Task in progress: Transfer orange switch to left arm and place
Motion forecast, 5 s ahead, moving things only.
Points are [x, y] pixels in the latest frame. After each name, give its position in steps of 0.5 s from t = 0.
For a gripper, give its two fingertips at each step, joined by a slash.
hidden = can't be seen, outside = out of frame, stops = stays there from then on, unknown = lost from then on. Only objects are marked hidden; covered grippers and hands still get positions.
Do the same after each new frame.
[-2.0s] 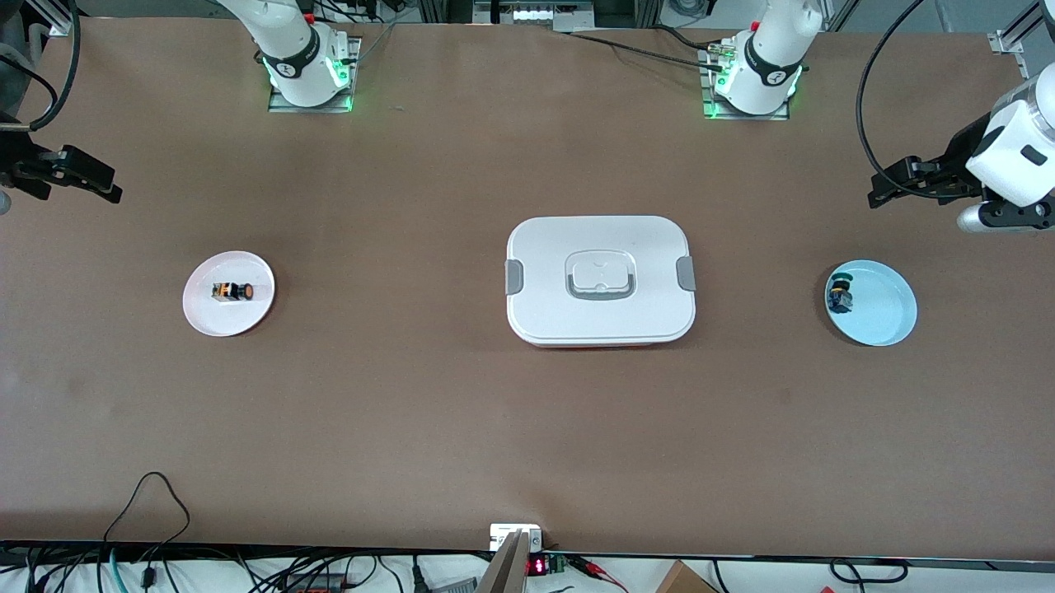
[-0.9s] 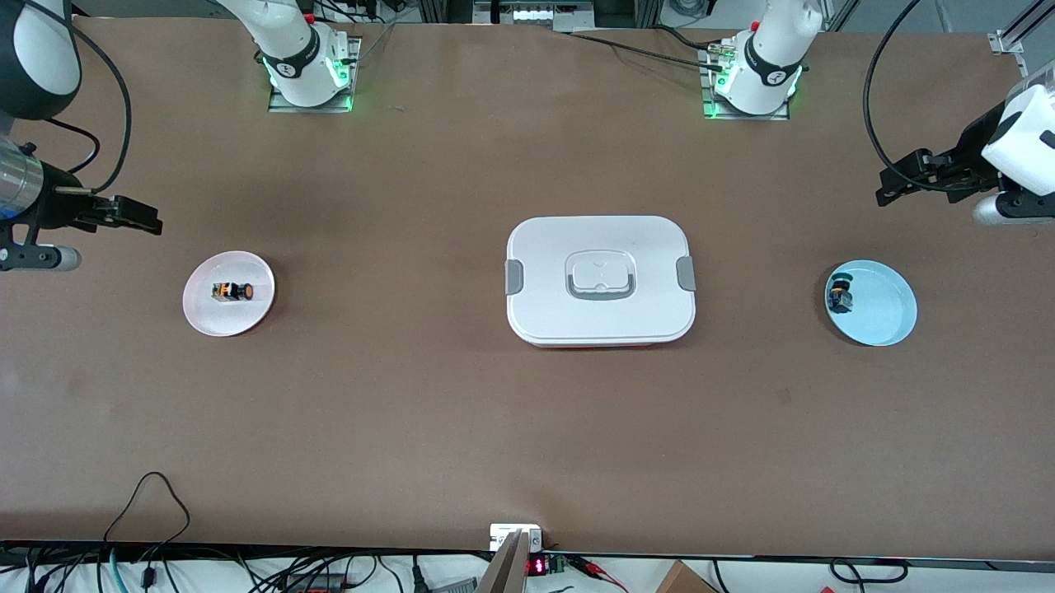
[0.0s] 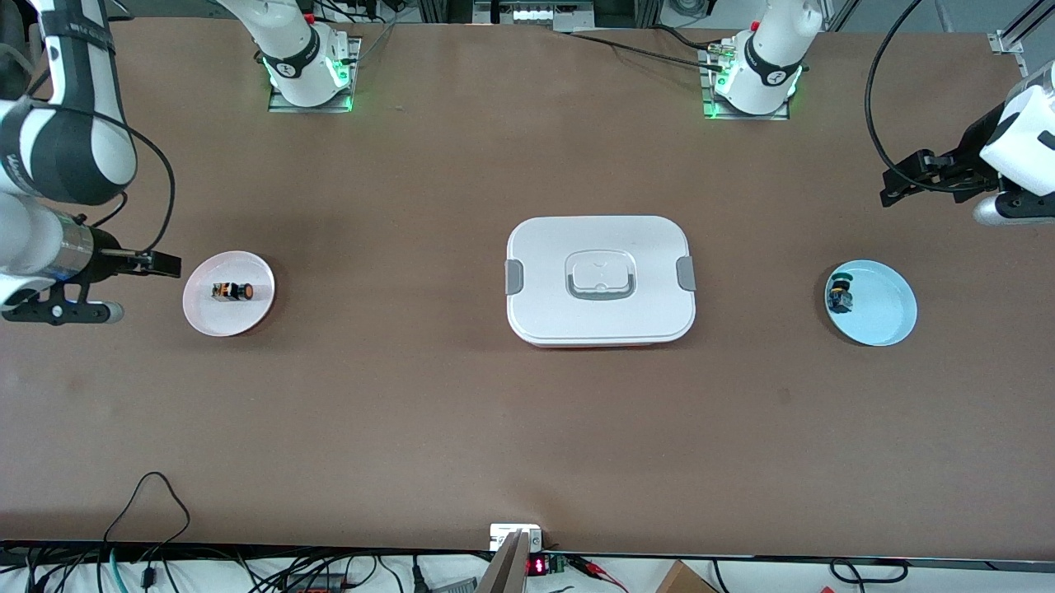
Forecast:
orange and black switch: [232, 292] [232, 292] [232, 292] [232, 292] [232, 292] [232, 292] [232, 292] [232, 292] [232, 291] [231, 279] [242, 257]
robot's right gripper: [119, 270]/[176, 272] [147, 286]/[197, 289] [169, 293]/[217, 295] [191, 300]/[236, 302] [205, 294]/[249, 295] [211, 291]/[254, 291] [212, 292]/[255, 291] [218, 293]/[255, 292] [219, 292]/[252, 291] [202, 291]/[238, 288] [207, 265]/[246, 257]

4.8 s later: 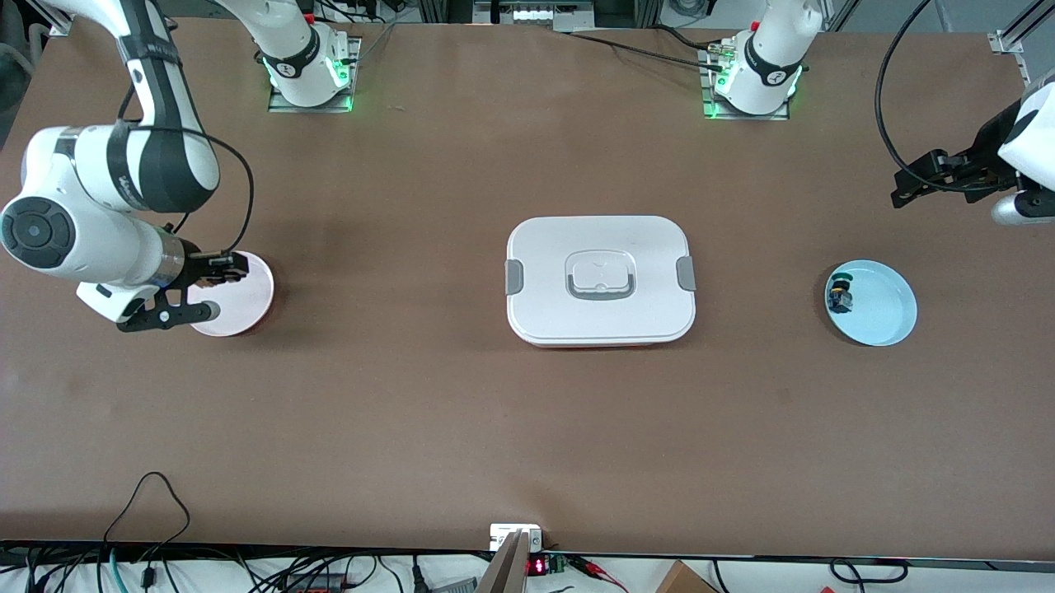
orange and black switch: [232, 267] [265, 239] [362, 223] [460, 208] [552, 188] [576, 192] [596, 197] [598, 204] stops
robot's left gripper: [896, 202]/[963, 198] [906, 214]/[972, 207] [888, 191]/[944, 187] [847, 183]/[869, 181] [797, 203]/[795, 200] [699, 217]/[699, 214] [627, 211]/[631, 205] [616, 186]/[622, 182] [607, 200]/[613, 197] [590, 203]/[597, 209] [587, 205]/[593, 211]
robot's right gripper: [200, 277]/[239, 271] [243, 252]/[282, 238] [348, 233]/[383, 201] [443, 245]/[470, 205] [553, 219]/[570, 168] [588, 224]/[596, 172] [608, 227]/[613, 174] [609, 234]/[612, 182] stops

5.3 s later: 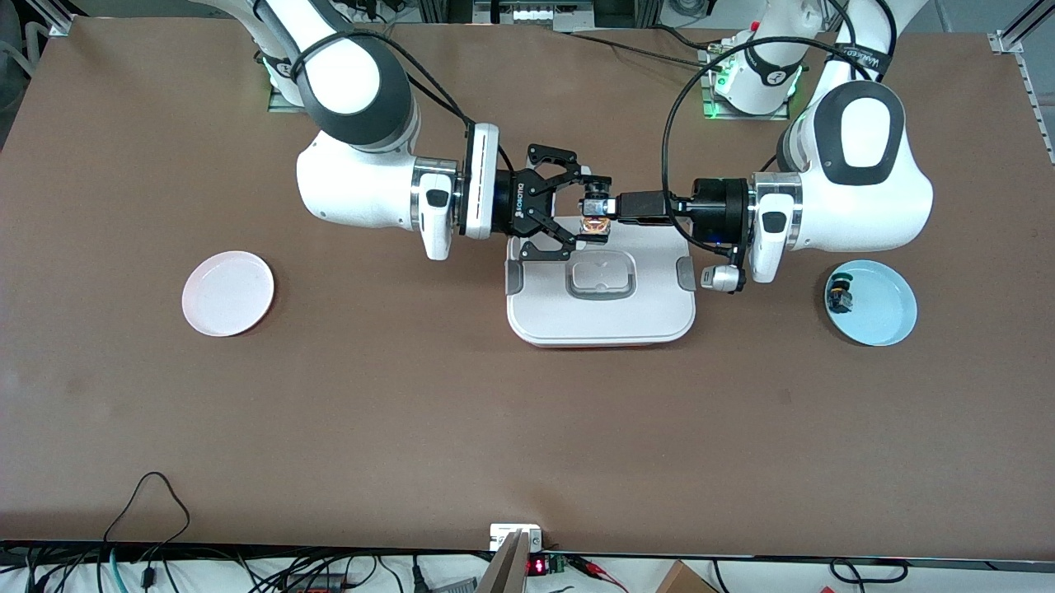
orange and black switch: [595, 211] [595, 211] [624, 218] [656, 227] [758, 232] [875, 249] [899, 268] [897, 286] [886, 292] [881, 294] [879, 296]
robot's left gripper: [585, 208]/[588, 211] [586, 209]/[589, 212] [588, 211]/[591, 214] [641, 224]/[644, 227] [750, 229]/[761, 232] [871, 240]/[888, 244] [899, 280]/[916, 282] [887, 288]/[903, 290] [875, 288]/[891, 288] [870, 291]/[885, 292] [868, 296]/[886, 297]
robot's right gripper: [608, 237]/[611, 186] [608, 238]/[612, 185] [610, 239]/[616, 169] [589, 259]/[598, 188] [491, 289]/[499, 219] [379, 284]/[378, 220] [338, 279]/[343, 223] [287, 277]/[304, 234] [254, 262]/[287, 241] [174, 227]/[221, 219] [108, 251]/[170, 247]

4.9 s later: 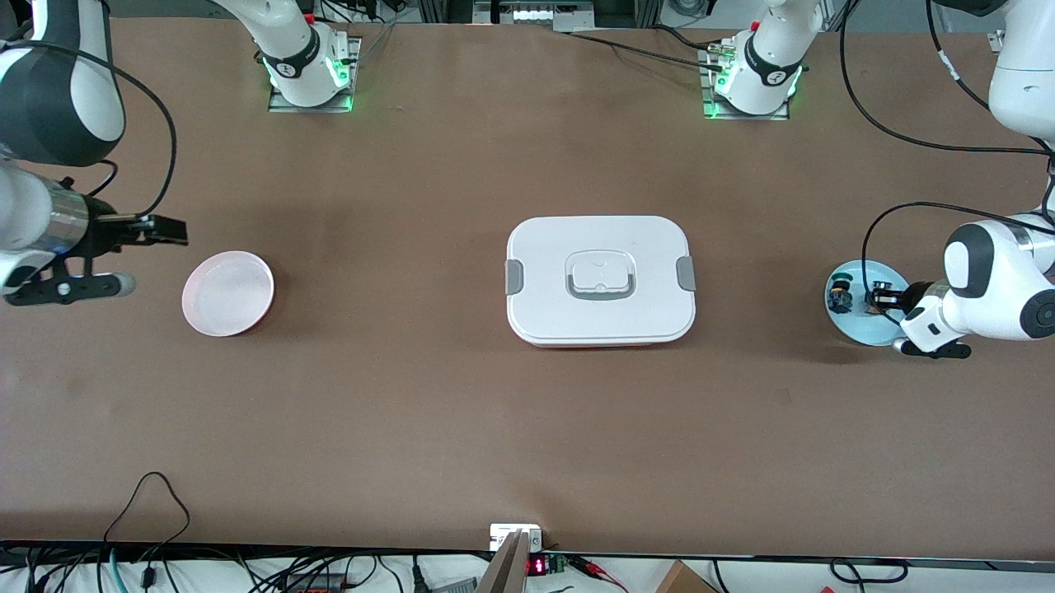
robot's left gripper: [868, 296]/[884, 297] [866, 296]/[899, 298] [899, 302]/[946, 305] [935, 295]/[987, 301] [948, 220]/[1015, 226] [916, 192]/[983, 197] [898, 191]/[965, 197] [887, 205]/[951, 208] [896, 204]/[960, 207] [919, 207]/[984, 207] [922, 207]/[988, 207]
robot's right gripper: [122, 244]/[183, 239] [78, 242]/[139, 244] [97, 230]/[156, 231] [102, 228]/[162, 230] [77, 228]/[141, 230] [65, 218]/[131, 221] stops

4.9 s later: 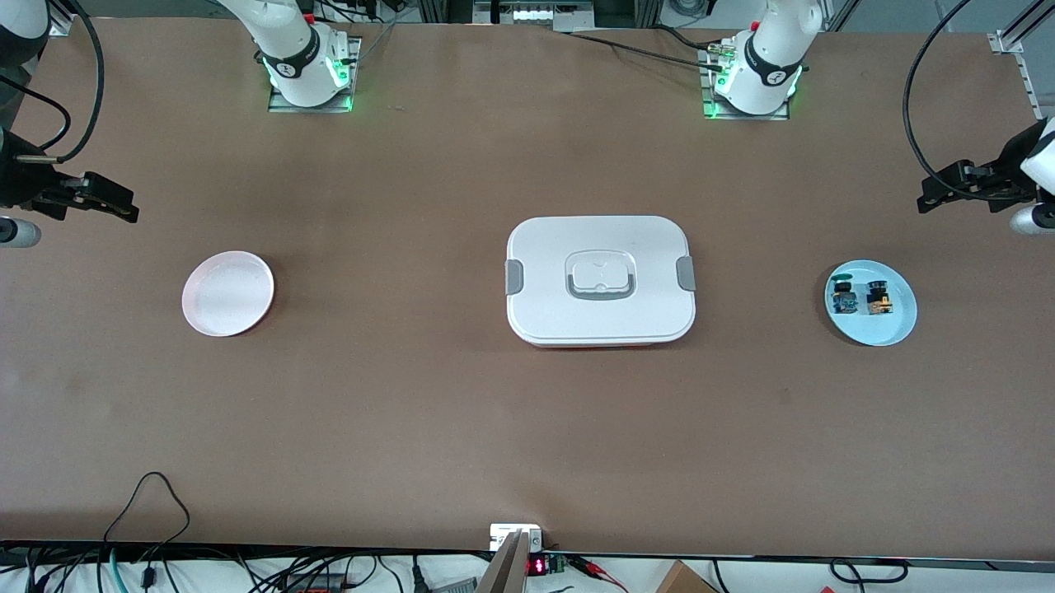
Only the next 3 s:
robot's right gripper: [66, 214]/[132, 217] [66, 214]/[132, 216] [69, 207]/[135, 208] [67, 193]/[134, 193] [75, 189]/[140, 189] stops

